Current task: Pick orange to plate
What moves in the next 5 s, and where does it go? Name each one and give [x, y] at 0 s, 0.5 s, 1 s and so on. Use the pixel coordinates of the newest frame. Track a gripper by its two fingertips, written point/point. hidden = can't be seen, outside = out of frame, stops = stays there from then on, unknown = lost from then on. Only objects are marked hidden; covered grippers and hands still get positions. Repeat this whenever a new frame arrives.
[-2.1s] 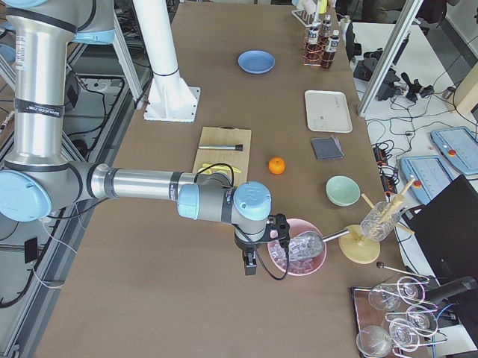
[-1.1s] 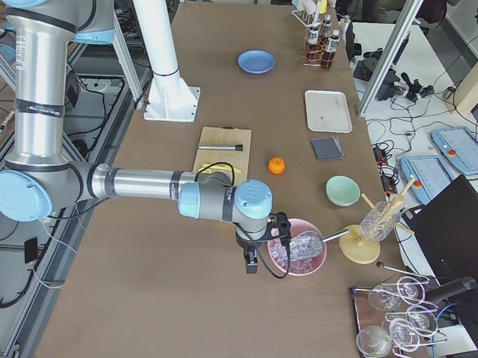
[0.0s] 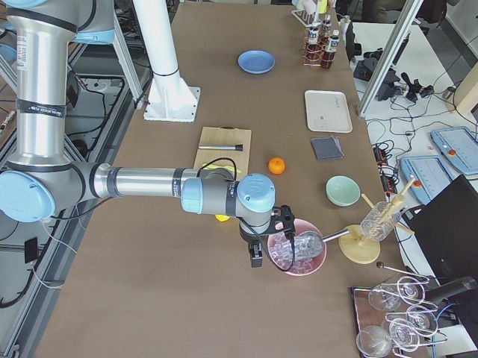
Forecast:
blue plate: [256, 62] [256, 62] [256, 62] [256, 62] [256, 62] [256, 62] [258, 63] [264, 66] [270, 70] [271, 80] [271, 91]
robot's left gripper: outside outside outside [269, 17]/[267, 21] [261, 41]/[260, 45] [258, 50]/[257, 54] [259, 55]/[258, 56] [260, 55]/[260, 55] [270, 62]/[271, 62] [273, 85]/[273, 85] [270, 90]/[270, 91]
robot's right gripper: [251, 233]/[255, 260] [261, 219]/[268, 245] [278, 188]/[286, 212] [278, 160]/[283, 180] [276, 152]/[278, 170] stops

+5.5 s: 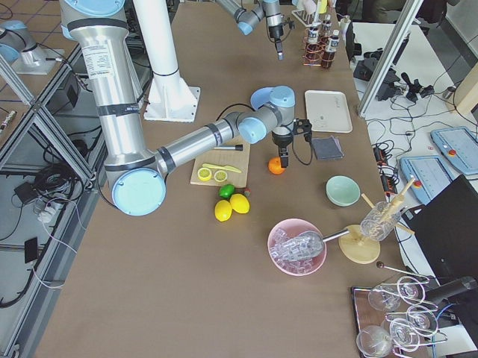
orange: [276, 166] [276, 166] [276, 166] [276, 166] [276, 166] [276, 165] [276, 156] [275, 128] [274, 100] [271, 95] [268, 97]
robot's left gripper: [279, 59]/[280, 61] [282, 15]/[280, 19] outside outside outside stops
robot's right gripper: [281, 150]/[283, 167] [285, 148]/[287, 165] [287, 149]/[289, 165] [284, 151]/[286, 166] [280, 157]/[281, 172] [277, 160]/[279, 174] [277, 156]/[278, 168] [280, 123]/[279, 134] [277, 95]/[274, 105] [270, 92]/[266, 100] [270, 96]/[267, 104]

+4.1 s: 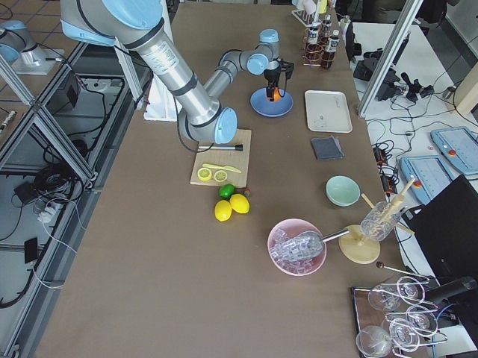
robot's right gripper: [275, 92]/[272, 101] [269, 93]/[266, 101] [270, 96]/[268, 104] [273, 98]/[270, 106] [283, 90]/[280, 101] [299, 97]/[299, 110] [298, 133]/[303, 149] [278, 191]/[282, 213] [263, 235]/[260, 261] [261, 238]/[257, 265] [261, 237]/[257, 263]

